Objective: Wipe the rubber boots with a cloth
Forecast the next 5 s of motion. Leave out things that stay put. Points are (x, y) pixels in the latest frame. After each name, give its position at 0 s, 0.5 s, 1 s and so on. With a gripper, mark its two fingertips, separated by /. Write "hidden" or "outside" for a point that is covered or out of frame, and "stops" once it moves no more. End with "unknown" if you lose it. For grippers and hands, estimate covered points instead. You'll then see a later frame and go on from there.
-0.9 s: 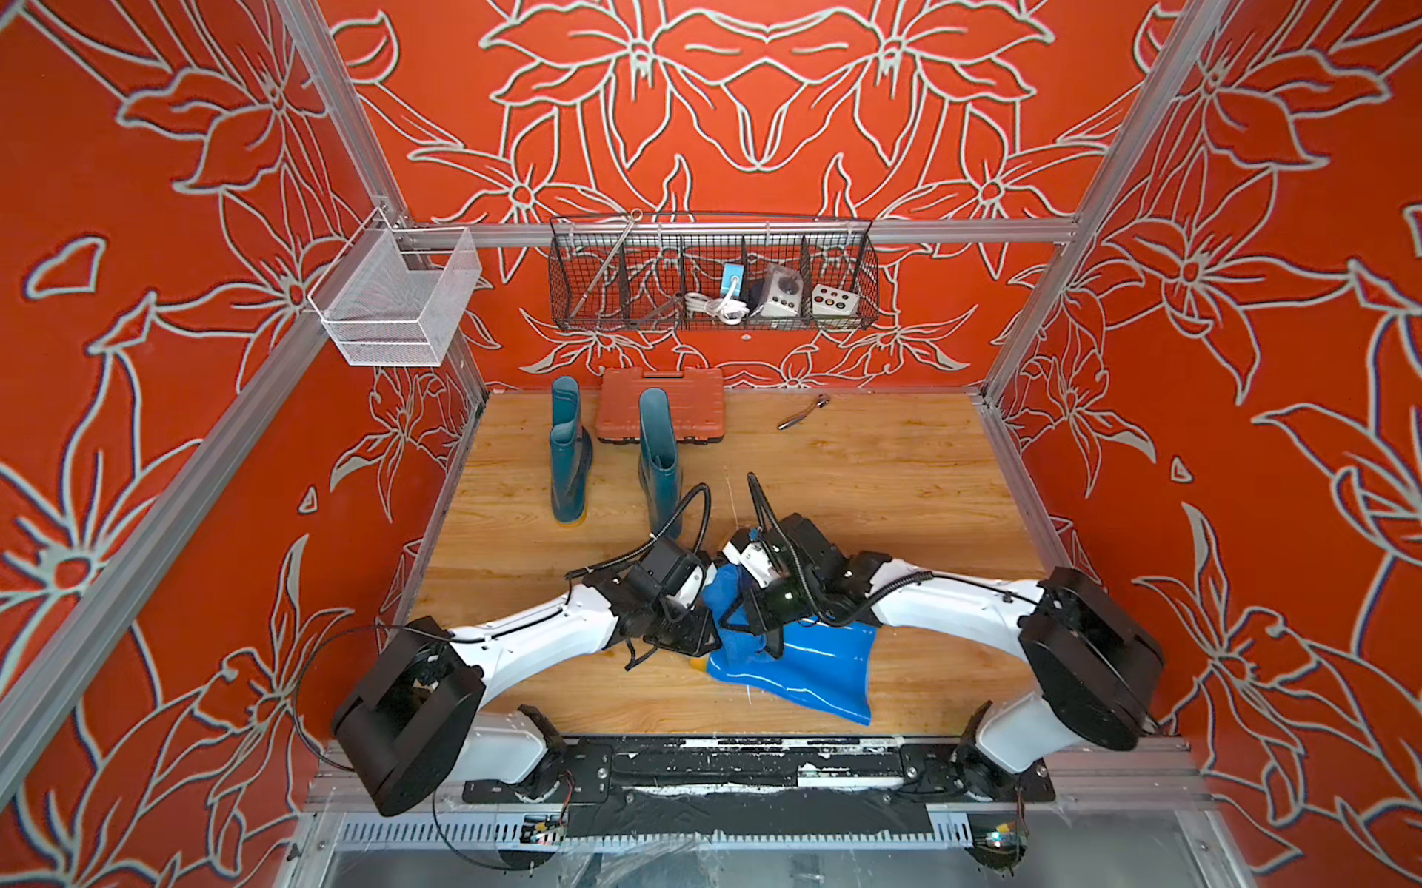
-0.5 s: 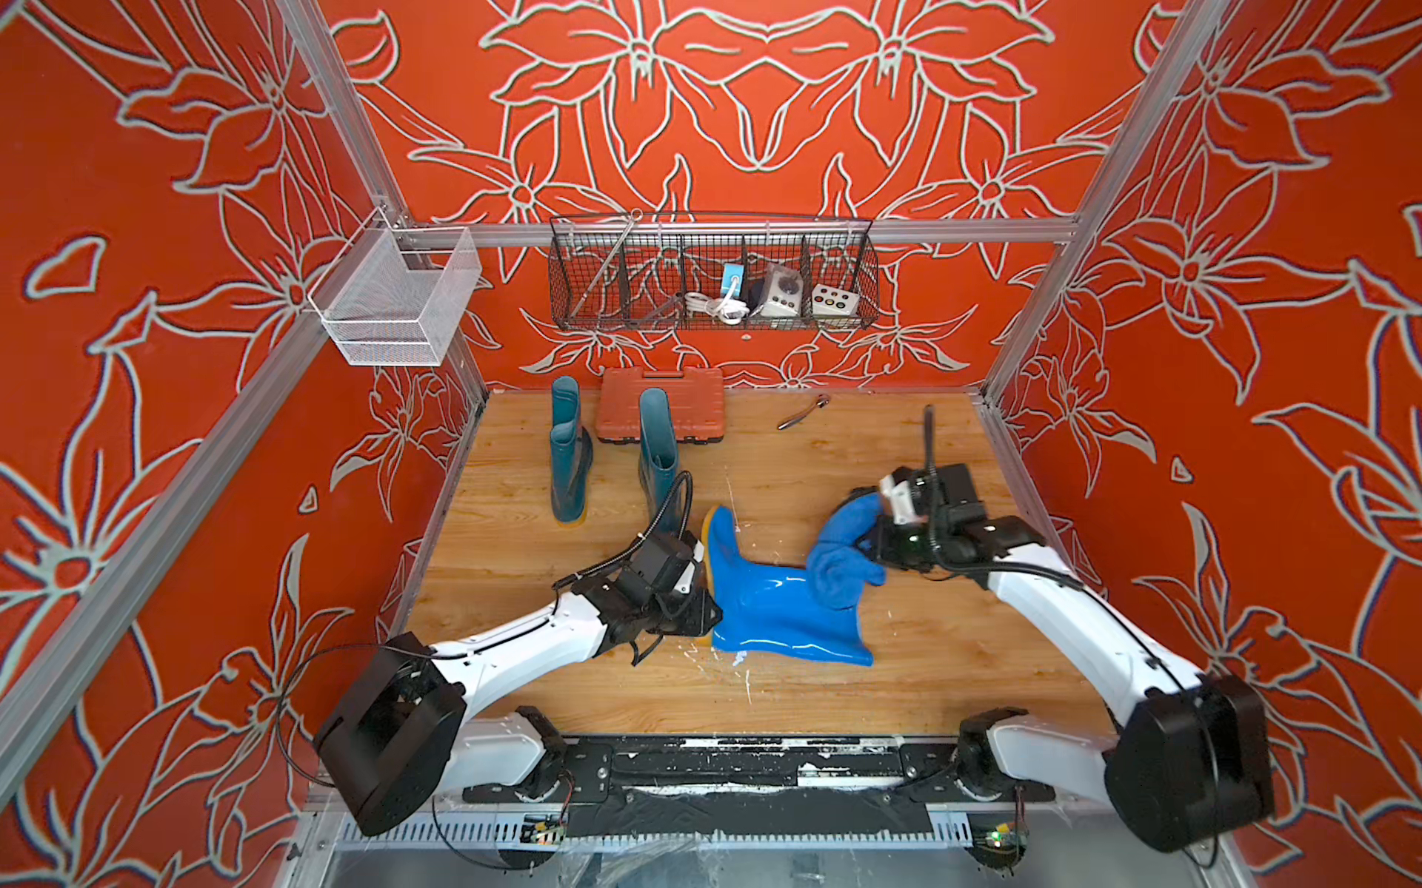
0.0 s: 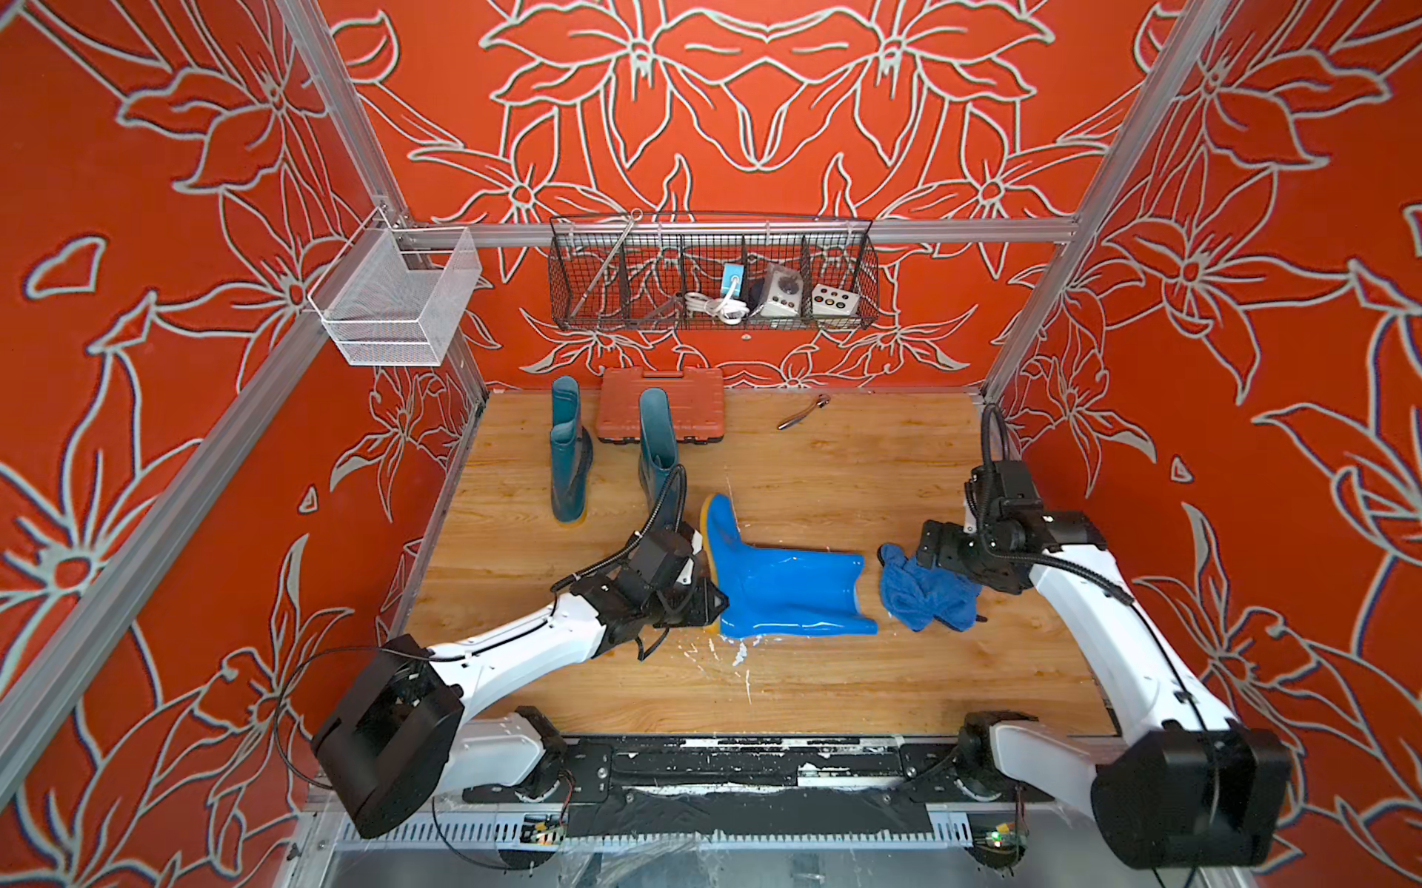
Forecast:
blue rubber boot: (778, 584) (778, 586) (778, 588) (782, 527) (778, 473) (784, 462) stops
robot's left gripper: (714, 603)/(726, 602) (711, 586)/(737, 586) (709, 591)/(734, 592) (702, 588)/(728, 590) (697, 585)/(722, 588) (686, 584)/(712, 587) (616, 558)/(668, 562) (542, 551)/(607, 556) (510, 563)/(568, 552) (551, 537)/(604, 537) (561, 520)/(611, 521)
robot's right gripper: (919, 555)/(980, 573) (868, 619)/(916, 635) (842, 621)/(880, 647) (867, 507)/(869, 508) (841, 418)/(844, 418) (823, 409)/(839, 404) (828, 396)/(879, 382) (924, 495)/(987, 497) (908, 526)/(965, 526) (919, 516)/(976, 521) (919, 515)/(977, 521)

